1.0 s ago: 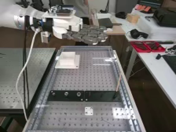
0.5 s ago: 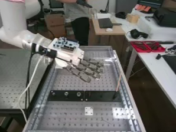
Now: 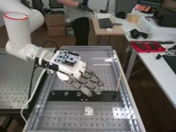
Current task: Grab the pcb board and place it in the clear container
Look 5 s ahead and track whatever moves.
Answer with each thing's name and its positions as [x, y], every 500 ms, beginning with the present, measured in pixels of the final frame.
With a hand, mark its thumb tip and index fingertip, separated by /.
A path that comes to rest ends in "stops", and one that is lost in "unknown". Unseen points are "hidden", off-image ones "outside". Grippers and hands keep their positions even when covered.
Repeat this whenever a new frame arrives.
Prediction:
five-fingered robot hand: [91, 73]/[104, 85] [94, 80]/[107, 93] [97, 83]/[109, 96] [98, 84]/[111, 97] [98, 86]/[110, 99] [97, 88]/[108, 101] [97, 89]/[108, 102] [97, 89]/[107, 100] [97, 89]/[103, 98] [95, 90]/[99, 96] [94, 91]/[95, 94]
human hand, gloved on the left: [89, 9]/[94, 12] [91, 11]/[95, 13] [92, 12]/[96, 15] [92, 13]/[96, 16] [92, 14]/[96, 17] [92, 15]/[96, 18] [92, 15]/[96, 18] [93, 15]/[97, 18] [93, 15]/[97, 17] [94, 14]/[97, 16] [94, 13]/[97, 15]

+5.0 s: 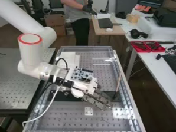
five-fingered robot hand: [94, 91]/[95, 94] [88, 63]/[91, 65] [89, 53]/[92, 54] [95, 55]/[98, 56] [100, 57]/[103, 57] [101, 56]/[109, 57] [101, 50]/[112, 50] [94, 38]/[108, 39] [86, 32]/[99, 35] [83, 28]/[96, 31] [83, 26]/[97, 29]
human hand, gloved on the left: [94, 13]/[97, 15] outside outside outside [95, 8]/[98, 10] [95, 8]/[98, 10] outside outside outside outside outside
human hand, bare on the right: outside outside outside outside outside outside outside [97, 21]/[101, 21] [100, 24]/[105, 23] [100, 24]/[105, 23] outside

